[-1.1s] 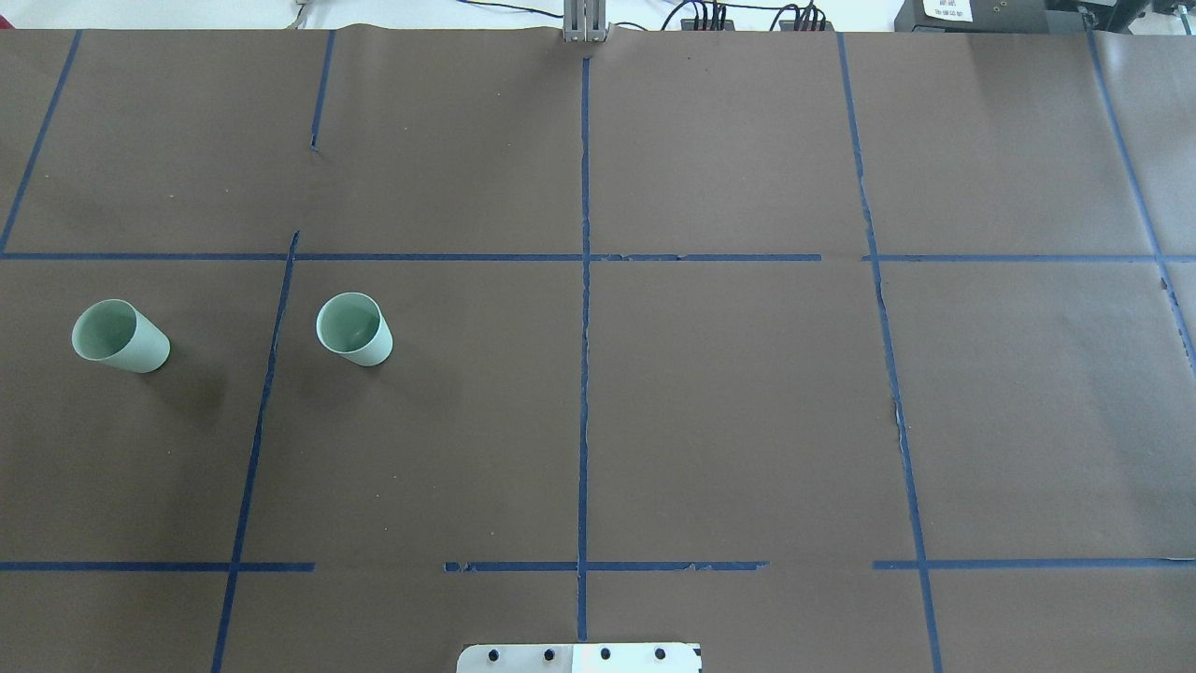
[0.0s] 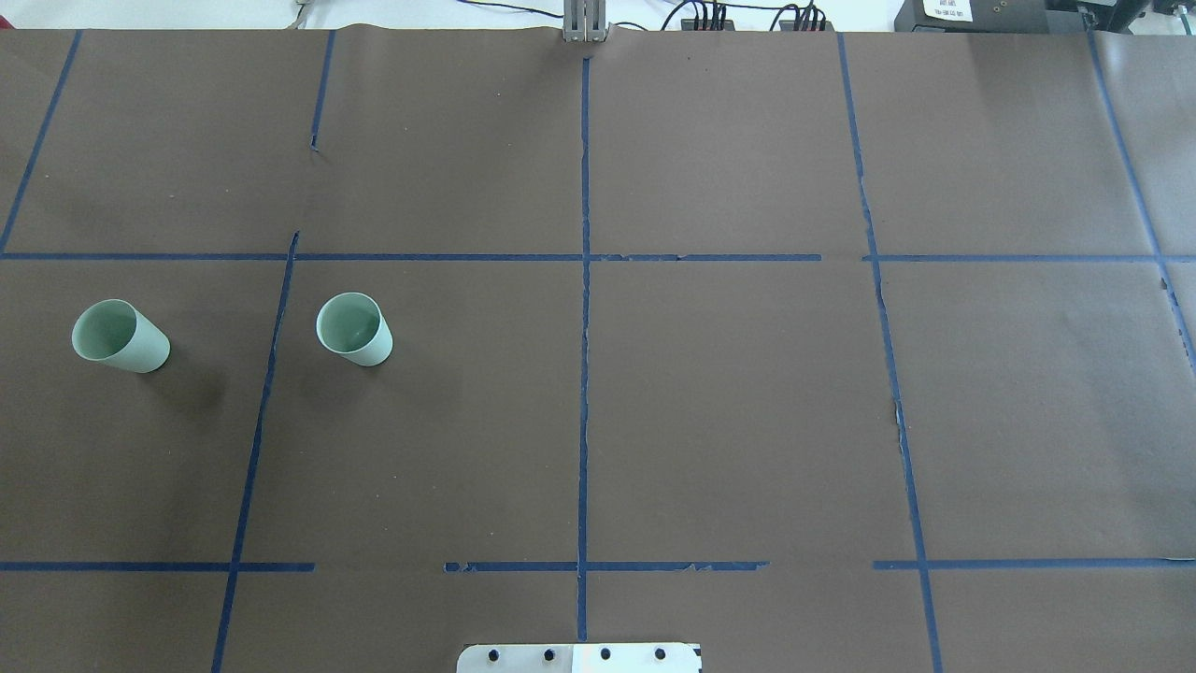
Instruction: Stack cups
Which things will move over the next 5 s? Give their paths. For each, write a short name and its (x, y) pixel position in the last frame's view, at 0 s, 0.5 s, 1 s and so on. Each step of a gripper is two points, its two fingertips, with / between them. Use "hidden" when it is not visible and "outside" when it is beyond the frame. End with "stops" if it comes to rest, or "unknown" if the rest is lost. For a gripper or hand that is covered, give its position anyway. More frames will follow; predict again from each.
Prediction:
pale green cup: (122, 336) (122, 336) (122, 336) (122, 336) (122, 336) (123, 335) (137, 318) (198, 282) (317, 288) (336, 300) (334, 303)
robot's left gripper: outside outside outside outside/(68, 313) (24, 340)/(96, 331) (50, 348)/(99, 341) (100, 326)/(102, 326) (157, 289)/(159, 289) (285, 308)/(287, 307) (299, 318)/(301, 317) (299, 322)/(301, 321)

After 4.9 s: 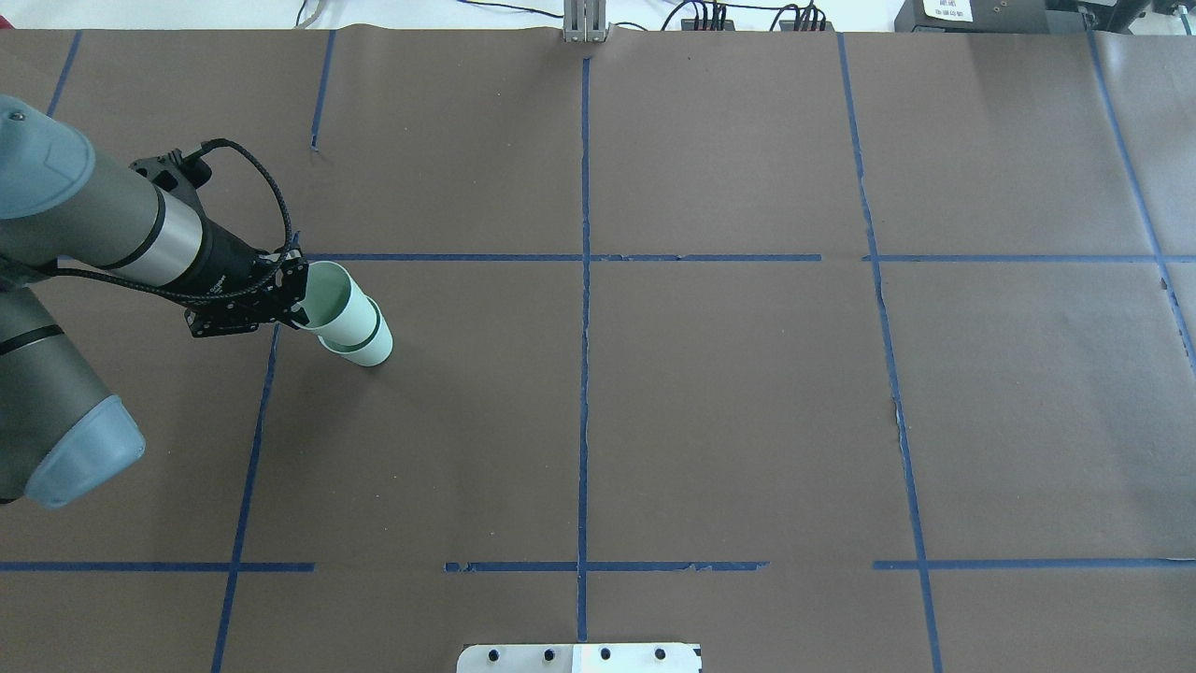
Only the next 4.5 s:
pale green cup: (335, 303) (331, 305) (338, 315) (349, 325) stops
robot's left gripper: (300, 321)/(302, 320) (295, 324)/(297, 322) (288, 325)/(305, 316) (232, 313)/(302, 278) outside/(82, 246) outside outside outside outside outside

